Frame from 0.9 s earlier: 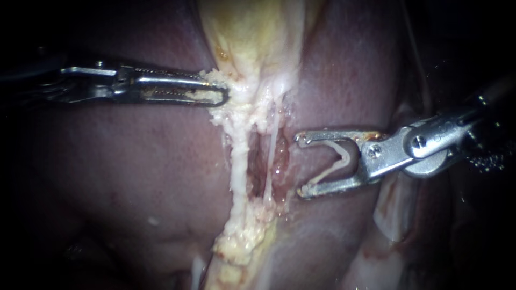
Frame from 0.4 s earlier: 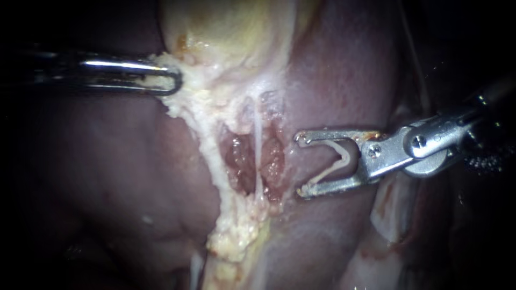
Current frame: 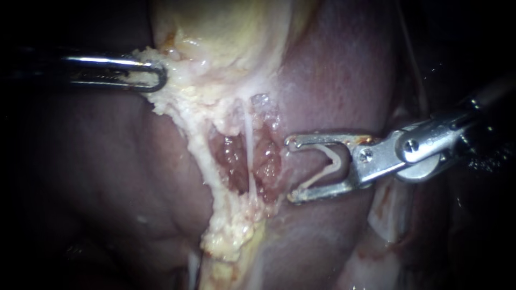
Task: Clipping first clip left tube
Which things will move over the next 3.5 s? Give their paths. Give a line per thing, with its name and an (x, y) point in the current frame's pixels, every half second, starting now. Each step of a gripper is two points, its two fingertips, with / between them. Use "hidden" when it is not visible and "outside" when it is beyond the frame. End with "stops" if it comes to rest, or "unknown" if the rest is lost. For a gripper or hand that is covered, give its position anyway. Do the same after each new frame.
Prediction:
white surgical clip: (318, 168) (272, 172) (244, 192) (231, 205) (219, 218) (216, 234) (209, 236) (205, 232)
thick white tube: (208, 163) (208, 164) (207, 164) (204, 166) (200, 168) (197, 179) stops
right gripper: (286, 142)/(289, 198) (244, 150)/(243, 203) (219, 169)/(215, 221) (201, 185)/(202, 234) (182, 201)/(189, 248) (179, 220)/(187, 268) (176, 228)/(180, 257) (174, 227)/(176, 242)

